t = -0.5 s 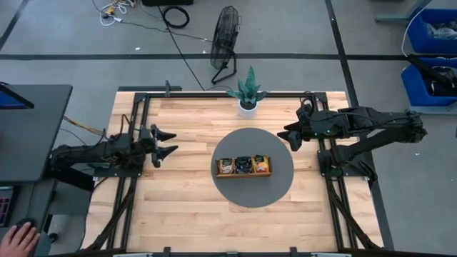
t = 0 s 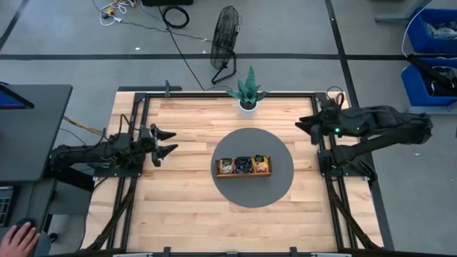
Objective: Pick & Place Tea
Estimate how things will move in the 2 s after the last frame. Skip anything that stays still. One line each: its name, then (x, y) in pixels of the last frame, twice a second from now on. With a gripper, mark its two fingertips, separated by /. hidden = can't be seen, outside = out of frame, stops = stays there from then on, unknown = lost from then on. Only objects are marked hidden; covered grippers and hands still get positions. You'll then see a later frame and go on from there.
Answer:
robot's right gripper: (294, 125)/(298, 120) (297, 139)/(297, 139) (302, 144)/(302, 144) (298, 157)/(298, 157) (289, 159)/(289, 159)

